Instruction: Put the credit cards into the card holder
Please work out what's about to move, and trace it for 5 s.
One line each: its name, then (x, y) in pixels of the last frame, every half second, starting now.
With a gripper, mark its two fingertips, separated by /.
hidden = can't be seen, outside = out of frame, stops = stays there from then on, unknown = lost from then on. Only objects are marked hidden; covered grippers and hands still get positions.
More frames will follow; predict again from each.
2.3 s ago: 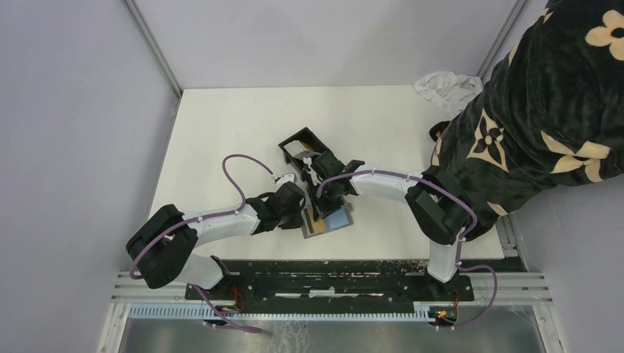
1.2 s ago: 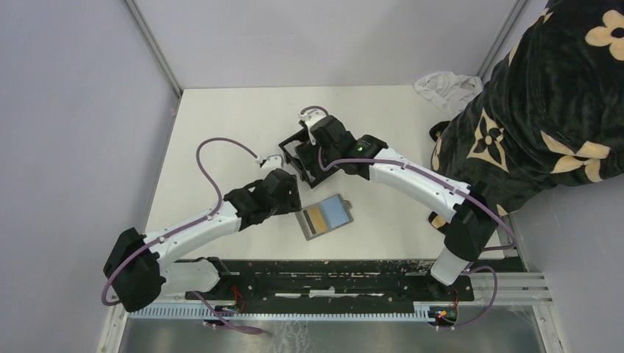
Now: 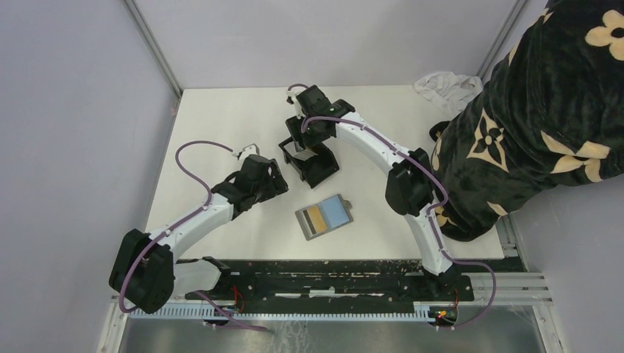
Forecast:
robot's right gripper: (297, 150)/(311, 143) (294, 149)/(308, 144) (296, 148)/(305, 146) (295, 148)/(301, 147) (299, 148)/(301, 147) (302, 144)/(303, 144) (304, 140)/(307, 140) (299, 146)/(307, 144) (297, 154)/(307, 152) (296, 153)/(301, 152) (295, 150)/(299, 150)

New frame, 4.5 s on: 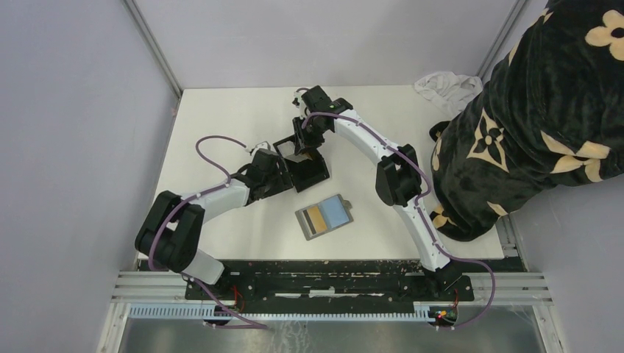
gold credit card: (303, 150) (303, 150) (302, 148) (301, 143) (305, 138) (318, 165) (315, 178) (310, 192) (306, 198) (310, 206) (317, 216)
robot's left gripper: (275, 189)/(292, 183) (275, 189)/(292, 183) (275, 189)/(291, 182) (274, 188)/(290, 182) (273, 180)/(290, 174) (285, 166)/(302, 166) (302, 179)/(313, 185) (305, 190)/(312, 196) (308, 197)/(309, 199) (307, 201)/(307, 201) (317, 212)/(317, 212)
robot's right gripper: (296, 153)/(301, 152) (295, 150)/(298, 149) (298, 147)/(299, 147) (302, 139)/(302, 139) (311, 135)/(311, 135) (327, 164)/(327, 164) (328, 187)/(328, 187) (322, 193)/(322, 193) (319, 195)/(319, 195) (316, 192)/(321, 191) (334, 180)/(342, 179)

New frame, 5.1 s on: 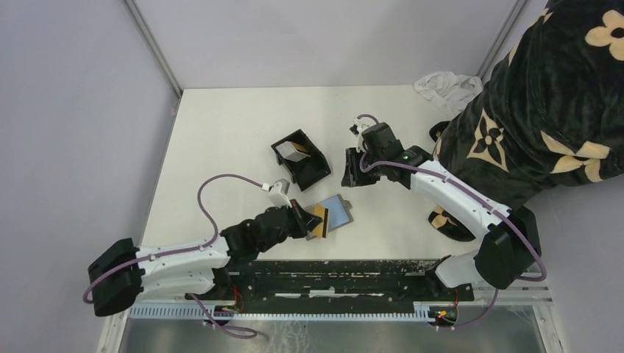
robot's right gripper: (342, 183)/(349, 182) (354, 189)/(355, 189) (353, 191)/(353, 191) (352, 191)/(352, 191) (351, 193)/(352, 193) (352, 194)/(352, 194) (351, 194)/(351, 194) stops

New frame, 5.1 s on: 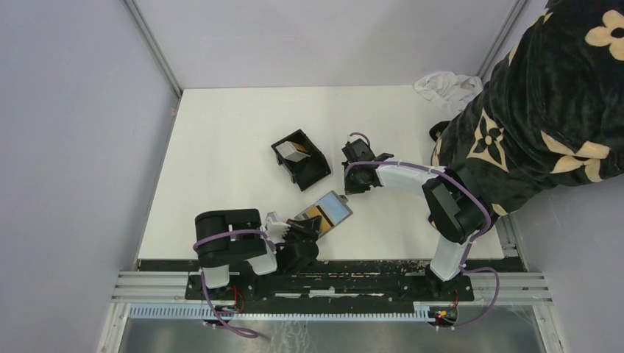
grey and blue card holder: (325, 215) (326, 215) (326, 215) (326, 215) (326, 215) (329, 217) (332, 218) (332, 220) stops
gold credit card: (318, 220) (320, 219) (320, 219) (320, 219) (321, 219) (324, 219) (327, 220) (328, 223) (328, 229) stops
robot's left gripper: (320, 216)/(320, 216) (322, 216)/(322, 216) (321, 215)/(321, 215) (320, 214)/(320, 214) (322, 213)/(322, 213) (327, 213)/(327, 213) (332, 213)/(332, 213) (333, 217)/(337, 210) (330, 221)/(335, 213) stops
robot's right gripper: (347, 192)/(347, 192) (347, 192)/(347, 192) (343, 193)/(343, 193) (343, 193)/(343, 193) (340, 194)/(340, 194) (339, 194)/(339, 194) (339, 194)/(339, 194) (338, 195)/(339, 195) (337, 200)/(347, 198) (350, 200)/(363, 198) (356, 213)/(366, 210)

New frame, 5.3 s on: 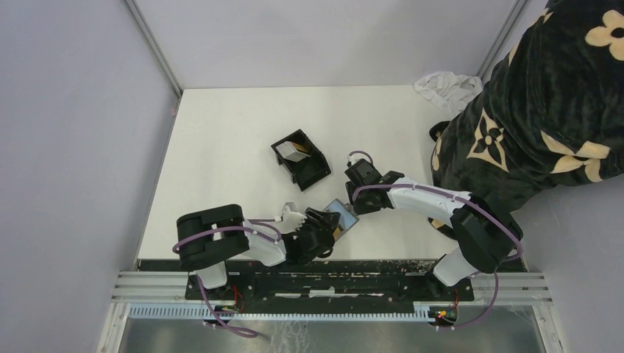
robot's left gripper: (333, 223)/(339, 214) (338, 223)/(345, 214) (340, 225)/(347, 216) (337, 234)/(345, 223) (335, 238)/(343, 227) (336, 239)/(341, 227) (344, 234)/(348, 222) (348, 230)/(351, 219) stops
robot's right gripper: (354, 212)/(363, 210) (356, 213)/(364, 211) (358, 214)/(366, 212) (355, 217)/(364, 215) (356, 217)/(364, 215) (357, 218)/(361, 217) (353, 231)/(353, 231) (350, 238)/(350, 238) stops

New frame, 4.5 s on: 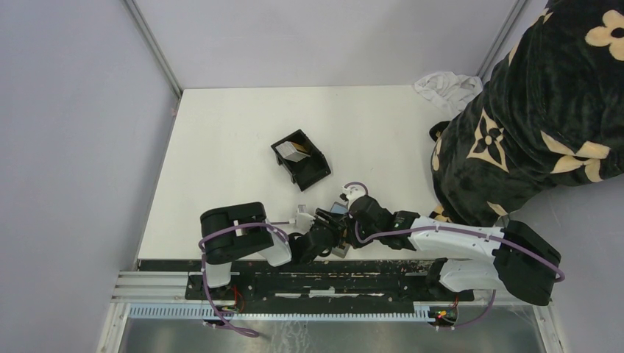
grey and blue card holder: (338, 230) (337, 229) (337, 229) (337, 228) (337, 228) (336, 227) (333, 227) (331, 227) (327, 229) (321, 232) (319, 233)
gold credit card: (338, 235) (337, 234) (337, 234) (337, 233) (337, 233) (336, 233) (333, 232) (332, 232) (329, 234) (324, 237) (323, 238)
robot's left gripper: (349, 229)/(353, 218) (348, 229)/(352, 218) (347, 228)/(351, 217) (345, 228)/(348, 216) (343, 229)/(347, 217) (342, 231)/(345, 219) (338, 234)/(341, 222) (337, 234)/(340, 222) (330, 236)/(334, 223) (323, 238)/(328, 226) (324, 237)/(327, 230)
robot's right gripper: (346, 240)/(346, 240) (347, 241)/(347, 241) (347, 241)/(347, 241) (347, 238)/(347, 238) (347, 237)/(347, 237) (346, 237)/(346, 237) (343, 235)/(343, 235) (342, 234)/(342, 234) (338, 233)/(338, 233) (331, 228)/(331, 228) (329, 227)/(329, 227)

